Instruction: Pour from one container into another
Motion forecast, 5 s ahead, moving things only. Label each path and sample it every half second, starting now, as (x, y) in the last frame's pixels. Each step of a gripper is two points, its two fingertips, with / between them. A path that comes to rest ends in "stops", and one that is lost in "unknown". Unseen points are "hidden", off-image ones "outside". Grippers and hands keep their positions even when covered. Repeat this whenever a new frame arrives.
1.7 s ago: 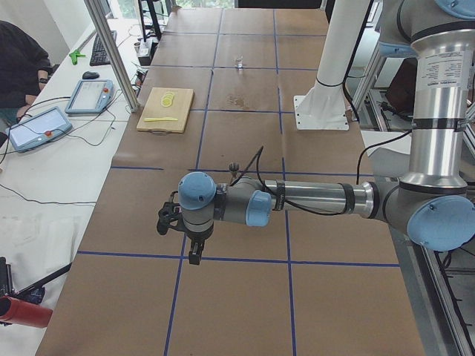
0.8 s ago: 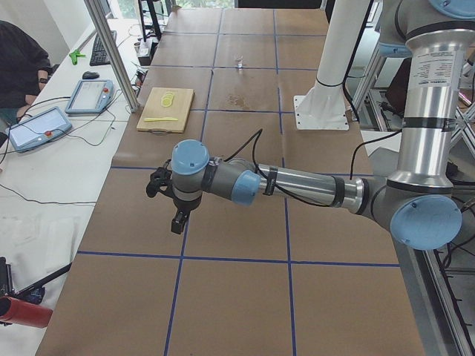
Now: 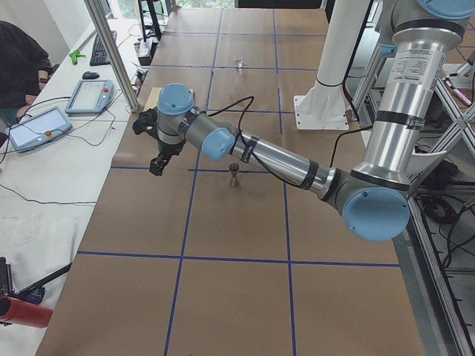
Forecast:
robot's left gripper: (160, 172)/(176, 154) (189, 157)/(199, 139) (224, 161)/(229, 141) (242, 166)/(243, 146) (261, 170)/(258, 152) (264, 177)/(259, 161) (258, 176)/(252, 161) (252, 180)/(247, 165) (248, 184)/(243, 168) (243, 183)/(238, 167) (235, 179)/(230, 164)
robot's right gripper: outside outside (240, 2)/outside (239, 5)/(239, 2) (240, 11)/(242, 6) (242, 12)/(244, 8) (245, 19)/(247, 14) (251, 24)/(253, 19) (253, 28)/(256, 23) stops

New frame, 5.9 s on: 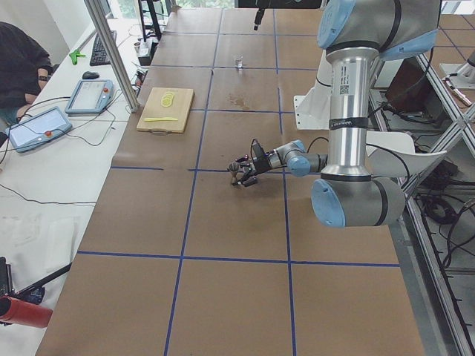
metal jigger: (234, 174) (234, 174) (231, 164) (228, 146) (224, 129) (223, 115) (224, 105) (225, 97) stops
robot's left gripper: (232, 184)/(228, 170) (230, 183)/(227, 172) (228, 181)/(227, 174) (224, 163)/(223, 159) (217, 137)/(216, 134) (215, 119)/(215, 115) (217, 112)/(217, 109) (220, 99)/(222, 96) (221, 97)/(222, 94) (221, 99)/(222, 96) (220, 101)/(222, 98)
robot's right gripper: (255, 31)/(258, 25) (255, 31)/(258, 25) (256, 31)/(259, 26) (256, 32)/(259, 27) (257, 35)/(259, 29) (256, 42)/(258, 35) (254, 43)/(256, 36) (252, 45)/(254, 37) (249, 50)/(250, 42) (245, 56)/(246, 48) (242, 63)/(244, 54)

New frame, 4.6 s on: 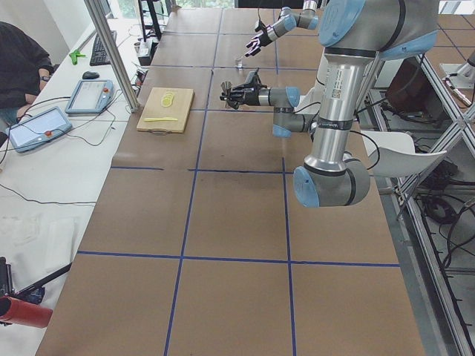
metal jigger: (226, 94) (226, 96) (226, 97) (226, 99) (226, 100) (226, 101) (226, 101) (226, 100) (226, 99) (232, 98) (240, 94)
small clear glass: (238, 63) (238, 63) (238, 63) (238, 63) (238, 63) (238, 63) (238, 63) (237, 61) (236, 60) (233, 54) (231, 51)
robot's left gripper: (221, 99)/(222, 96) (220, 101)/(222, 98) (220, 102)/(222, 99) (220, 103)/(222, 101) (220, 104)/(222, 101) (220, 105)/(222, 102) (220, 105)/(221, 102) (220, 105)/(221, 102) (220, 104)/(222, 101) (223, 102)/(225, 99) (237, 101)/(239, 99)
robot's right gripper: (244, 57)/(246, 49) (242, 64)/(243, 55) (241, 65)/(242, 56) (239, 65)/(240, 56) (236, 67)/(238, 58) (235, 66)/(237, 57) (234, 65)/(236, 59) (234, 65)/(235, 60) (232, 63)/(233, 58) (230, 57)/(229, 52) (228, 54)/(226, 48)

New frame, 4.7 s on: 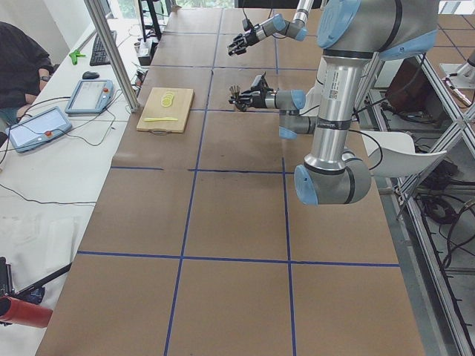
metal jigger: (235, 97) (245, 91) (254, 85) (255, 81) (251, 80) (246, 80) (244, 79) (243, 78) stops
robot's left gripper: (229, 102)/(231, 99) (243, 100)/(245, 97) (251, 91)/(253, 89) (252, 83)/(254, 81) (243, 83)/(246, 82) (241, 84)/(244, 83) (240, 82)/(243, 80) (239, 81)/(242, 79) (236, 82)/(239, 80) stops

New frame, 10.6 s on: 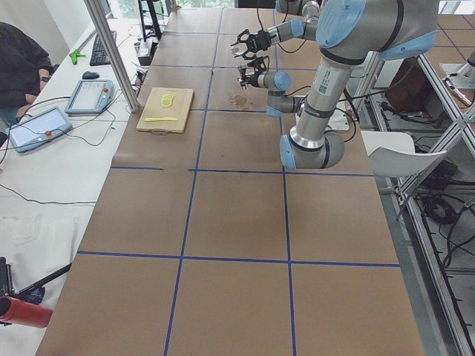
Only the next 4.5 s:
metal jigger: (243, 76) (242, 76) (240, 75) (234, 79) (222, 91) (208, 107) (202, 127) (207, 142) (210, 155) (212, 168)
small clear glass: (236, 50) (233, 44) (231, 37) (228, 34) (225, 34) (223, 31) stops
robot's left gripper: (239, 80)/(242, 78) (239, 80)/(241, 79) (238, 78)/(240, 76) (231, 81)/(234, 80) (217, 96)/(219, 94) (200, 115)/(202, 112) (196, 132)/(197, 129) (202, 149)/(201, 145) (203, 163)/(202, 160) (208, 176)/(206, 173)
robot's right gripper: (233, 57)/(230, 47) (233, 54)/(230, 44) (228, 43)/(226, 33) (224, 38)/(223, 30) (221, 40)/(221, 34) (218, 36)/(218, 29) stops

